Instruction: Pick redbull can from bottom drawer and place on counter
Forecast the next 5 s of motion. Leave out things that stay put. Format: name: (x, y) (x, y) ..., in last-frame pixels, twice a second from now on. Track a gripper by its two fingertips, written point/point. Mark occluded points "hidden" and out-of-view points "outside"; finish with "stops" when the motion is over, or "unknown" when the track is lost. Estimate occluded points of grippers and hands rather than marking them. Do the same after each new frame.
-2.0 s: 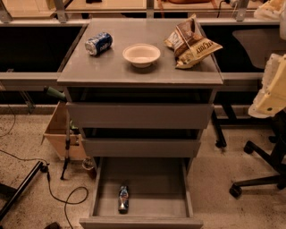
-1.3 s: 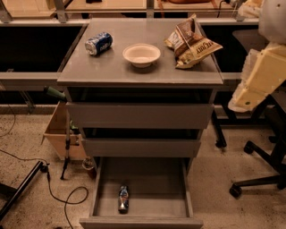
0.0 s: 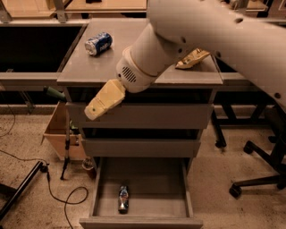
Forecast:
robot gripper: (88, 116)/(126, 73) (74, 113)/(125, 92) (71, 113)/(127, 99) (70, 127)/(126, 114) (73, 153)/(128, 143) (77, 173)/(131, 168) (77, 174)/(131, 170) (77, 170)/(131, 165) (69, 170)/(122, 165) (59, 181)/(107, 180) (53, 194)/(97, 196)

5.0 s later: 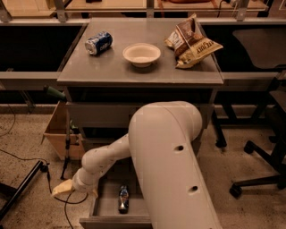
robot gripper: (53, 194)/(97, 196) (57, 194)/(95, 199) (65, 192)/(99, 201) (74, 191)/(108, 201) (84, 189)/(116, 202) (99, 188)/(129, 204) (109, 190)/(136, 207) (111, 192)/(134, 205) (115, 195)/(129, 202) (116, 196)/(129, 203) (118, 193)/(132, 201)

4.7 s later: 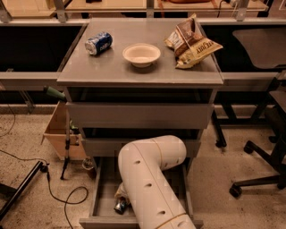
blue and silver redbull can: (124, 200) (127, 197) (130, 194) (140, 191) (145, 181) (147, 174) (146, 167) (142, 149) (137, 126) (133, 106) (130, 87)
robot gripper: (116, 196)/(129, 203) (119, 192)/(133, 199) (122, 188)/(136, 195) (131, 184)/(147, 191) (135, 174)/(154, 180) (136, 168)/(157, 173) (135, 161)/(156, 167) (131, 144)/(153, 150) (125, 120)/(149, 127) (120, 99)/(146, 107) (116, 79)/(143, 88)

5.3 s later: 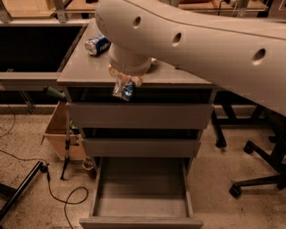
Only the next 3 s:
blue and silver redbull can: (126, 82) (117, 67) (108, 51) (98, 46) (88, 49) (85, 56) (88, 63)
robot gripper: (112, 73)/(139, 85) (106, 57)/(128, 72) (99, 40)/(117, 59) (91, 34)/(107, 54) (80, 38)/(96, 57) (76, 43)/(93, 63) (78, 45)/(98, 69)

